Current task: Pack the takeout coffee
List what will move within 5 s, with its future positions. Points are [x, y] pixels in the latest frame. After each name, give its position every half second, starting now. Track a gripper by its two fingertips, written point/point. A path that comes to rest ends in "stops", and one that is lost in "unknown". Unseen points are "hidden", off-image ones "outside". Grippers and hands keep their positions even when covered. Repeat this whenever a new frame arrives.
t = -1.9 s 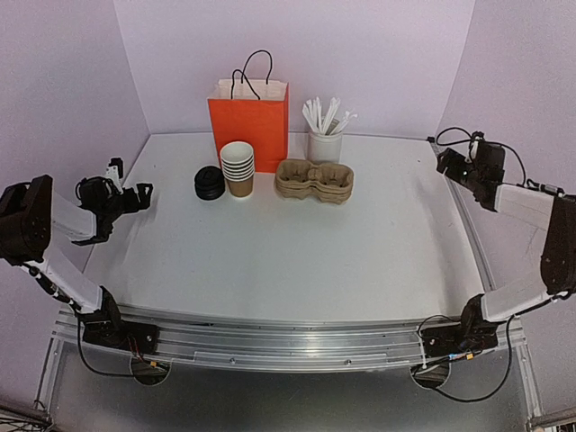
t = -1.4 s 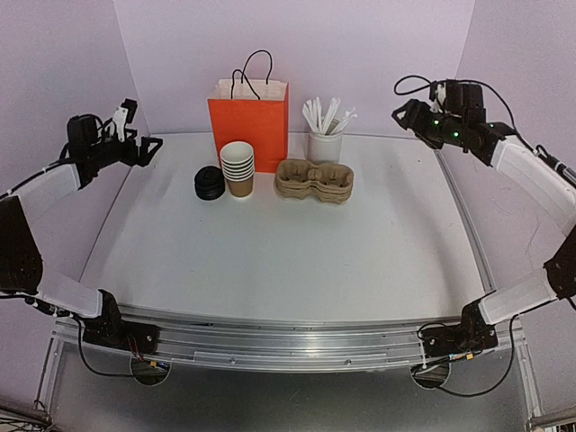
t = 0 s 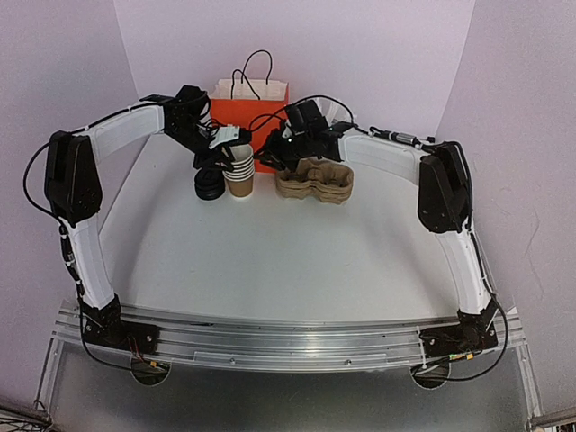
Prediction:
brown paper cup: [238, 161] [236, 157] [234, 153] [234, 158] [233, 158] [233, 159] [235, 156] [233, 150] [230, 132] [233, 173] [246, 212]
left gripper: [232, 170]/[234, 161] [234, 165]/[235, 158] [236, 160]/[237, 156] [236, 164]/[237, 161] [235, 164]/[236, 160] [235, 164]/[236, 160] [237, 159]/[238, 155] [234, 154]/[235, 150] [229, 137]/[230, 133] [228, 179]/[230, 175] [240, 220]/[242, 216]
right gripper: [258, 160]/[255, 155] [257, 160]/[253, 154] [255, 159]/[250, 153] [255, 164]/[250, 157] [251, 162]/[247, 155] [251, 165]/[247, 158] [255, 167]/[251, 160] [256, 169]/[251, 162] [257, 164]/[252, 158] [275, 163]/[271, 158] [296, 151]/[292, 146]

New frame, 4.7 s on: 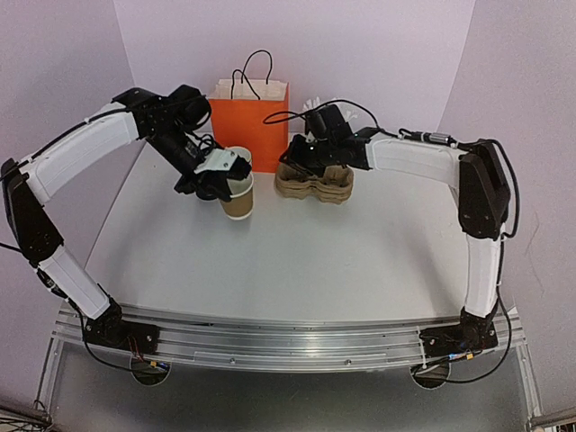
brown paper cup: [235, 194] [250, 220] [251, 226] stops
black cup lid: [209, 177] hidden [209, 177] [209, 177] [209, 177] [209, 177] [209, 177] [209, 177] [206, 174] [200, 165] [212, 181]
left gripper: [229, 201]/[230, 196] [245, 228]/[247, 225] [244, 235]/[250, 220] [221, 213]/[228, 193] [193, 183]/[199, 165] [198, 182]/[205, 168] [197, 181]/[203, 169] [200, 182]/[203, 174] [199, 177]/[201, 172] [192, 166]/[194, 162] [200, 180]/[202, 176]
right gripper: [284, 163]/[280, 158] [302, 146]/[297, 141] [302, 151]/[297, 145] [300, 151]/[295, 146] [298, 152]/[293, 147] [296, 158]/[291, 153] [293, 163]/[289, 158] [293, 163]/[289, 158] [293, 163]/[289, 158] [293, 162]/[288, 157] [286, 164]/[281, 159]

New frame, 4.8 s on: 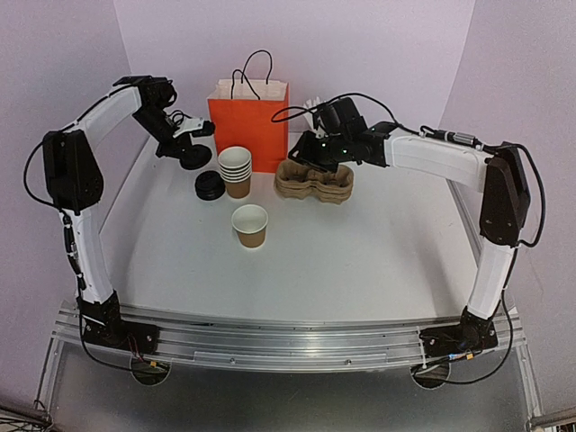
black cup lid: [195, 157] [230, 208] [245, 214] [250, 217] [248, 219] stops
left gripper: [185, 158]/[188, 154] [216, 206]/[219, 202] [232, 214]/[234, 210] [238, 219]/[240, 214] [237, 220]/[238, 215] stops
right gripper: [292, 161]/[288, 156] [278, 166]/[274, 162] [271, 193]/[267, 185] [266, 203]/[263, 193] [265, 204]/[261, 192] stops

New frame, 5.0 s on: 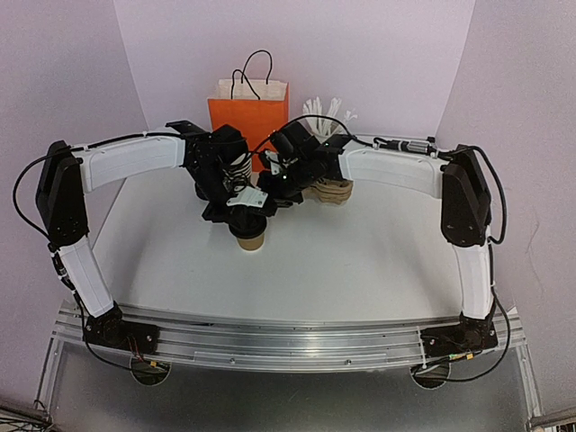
black cup lid: [248, 223] [248, 223] [248, 222] [248, 222] [247, 220] [246, 216] [245, 213] stops
left gripper: [237, 223]/[239, 219] [237, 223]/[239, 219] [236, 223]/[238, 218] [236, 222]/[238, 218] [235, 220]/[237, 216] [234, 216]/[236, 212] [234, 213]/[236, 209] stops

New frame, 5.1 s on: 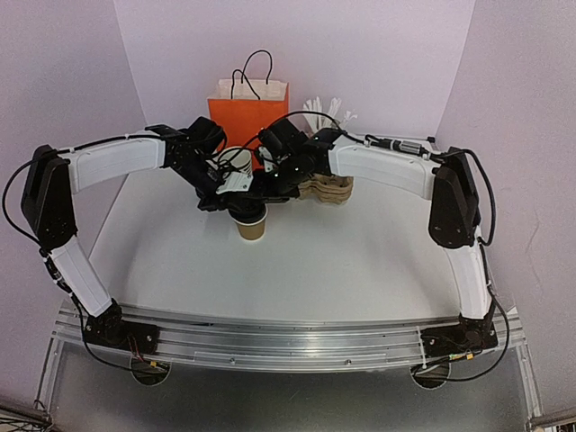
left gripper: [234, 210]/[236, 205] [237, 212]/[238, 208] [237, 215]/[239, 210] [237, 216]/[239, 211] [237, 218]/[239, 211] [236, 213]/[244, 201] [223, 222]/[231, 201] [225, 223]/[232, 204] [227, 224]/[233, 207] [230, 224]/[234, 208] [228, 233]/[230, 216]
right gripper: [254, 202]/[250, 189] [256, 205]/[253, 192] [256, 207]/[252, 194] [256, 208]/[254, 195] stops

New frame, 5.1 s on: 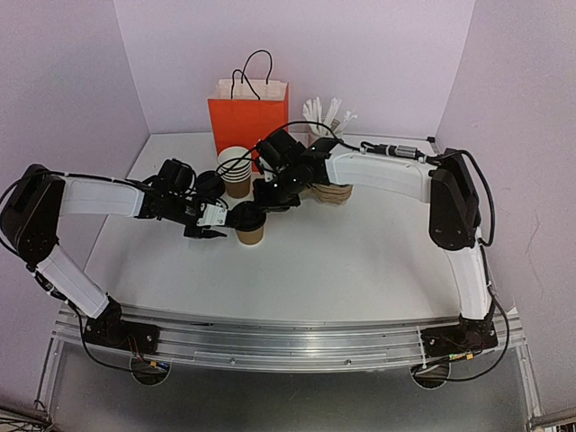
left gripper: [227, 236]/[229, 219] [226, 232]/[229, 216] [227, 232]/[229, 216] [226, 230]/[230, 214] [227, 225]/[233, 210] [230, 221]/[236, 209] [230, 220]/[237, 209] [230, 226]/[235, 213] [229, 235]/[232, 217] [229, 238]/[230, 214] [233, 229]/[234, 202]
right gripper: [256, 210]/[253, 199] [256, 210]/[253, 199] [255, 210]/[253, 199] [255, 209]/[253, 199] [257, 208]/[254, 197] [259, 207]/[257, 195] [260, 206]/[257, 194] [259, 207]/[256, 196] [256, 207]/[253, 197] [253, 204]/[245, 199] [253, 226]/[250, 200]

